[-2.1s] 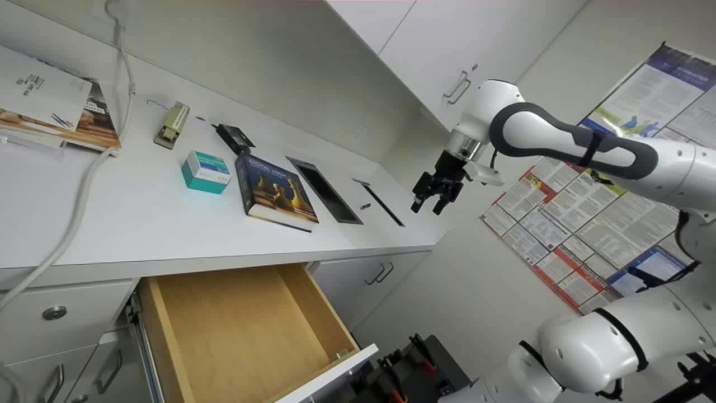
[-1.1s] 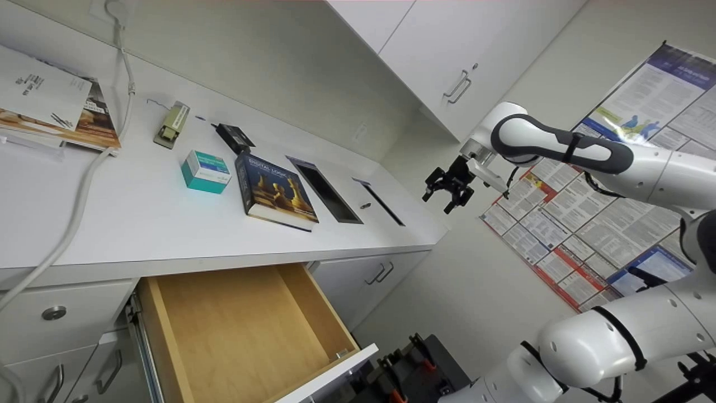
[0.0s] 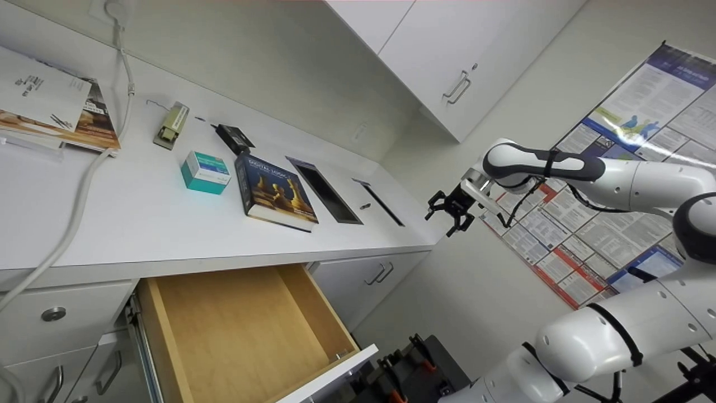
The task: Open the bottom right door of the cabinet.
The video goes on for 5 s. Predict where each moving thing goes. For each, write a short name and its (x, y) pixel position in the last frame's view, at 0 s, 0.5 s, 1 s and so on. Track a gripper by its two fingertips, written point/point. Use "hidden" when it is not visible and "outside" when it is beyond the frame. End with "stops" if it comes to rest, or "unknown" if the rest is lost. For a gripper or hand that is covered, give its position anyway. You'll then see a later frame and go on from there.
gripper: (446, 234)/(426, 219) (446, 265)/(430, 245) (441, 272)/(426, 252) (440, 264)/(432, 243) (433, 275)/(431, 258) (429, 278)/(428, 261) (425, 277)/(427, 263) (413, 285)/(418, 273) (411, 285)/(415, 273) (402, 277)/(409, 270) (400, 275)/(406, 269)

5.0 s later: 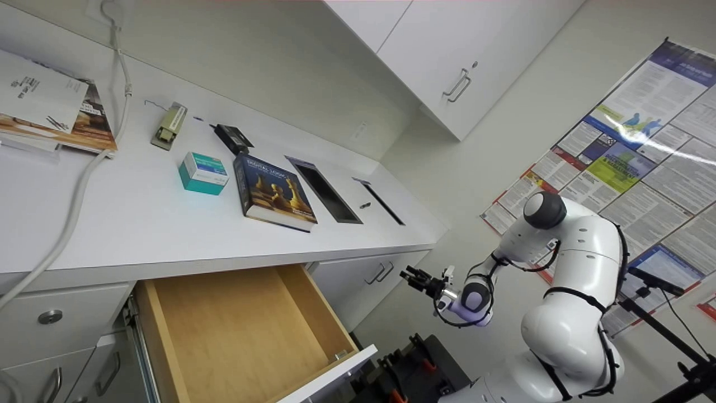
white cabinet door with metal handle: (379, 287) (379, 287) (379, 287) (379, 287) (379, 287) (379, 287) (379, 290) (383, 302) (387, 312) stops
gripper: (400, 275)/(406, 269) (398, 273)/(403, 268) (396, 265)/(402, 260) (389, 269)/(394, 264) (386, 268)/(389, 266) (384, 269)/(385, 268) (390, 274)/(391, 274) (407, 291)/(407, 290) (427, 306)/(428, 301) (450, 312)/(447, 299) (480, 299)/(473, 283)

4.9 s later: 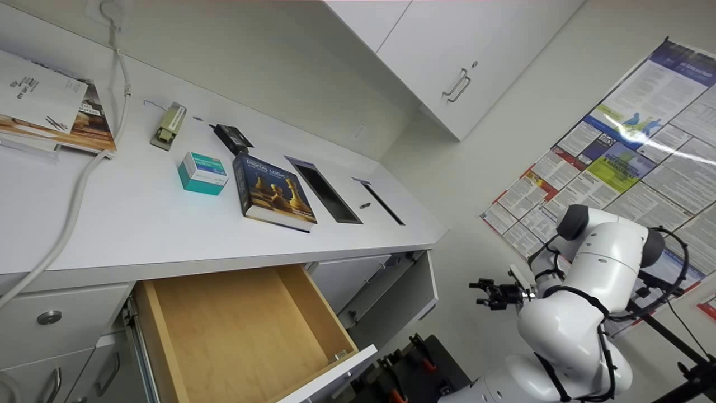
gripper: (477, 301)/(470, 286) (484, 289)/(477, 272) (485, 286)/(475, 266) (478, 269)/(463, 249) (472, 274)/(455, 255) (470, 273)/(450, 258) (466, 275)/(447, 264) (458, 268)/(444, 263) (438, 263)/(435, 263) (427, 274)/(427, 274) (426, 277)/(426, 277)

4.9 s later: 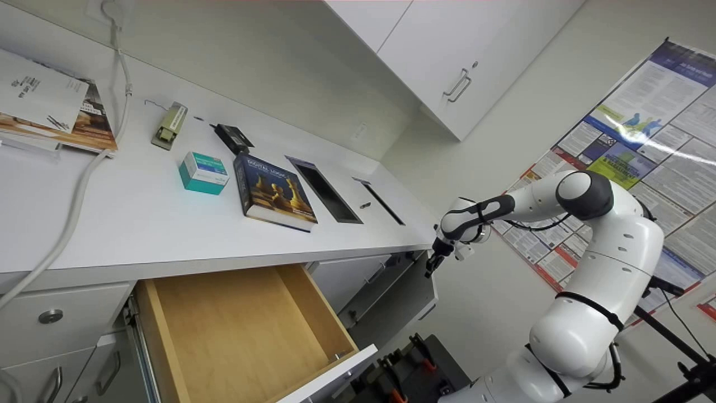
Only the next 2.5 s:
white cabinet door with metal handle: (388, 313) (388, 313) (390, 315) (398, 320) (407, 324) (412, 324)
gripper: (427, 276)/(426, 276) (424, 286)/(424, 286) (427, 294)/(427, 294) (445, 307)/(445, 308) (445, 313)/(445, 313) (436, 291)/(436, 291)

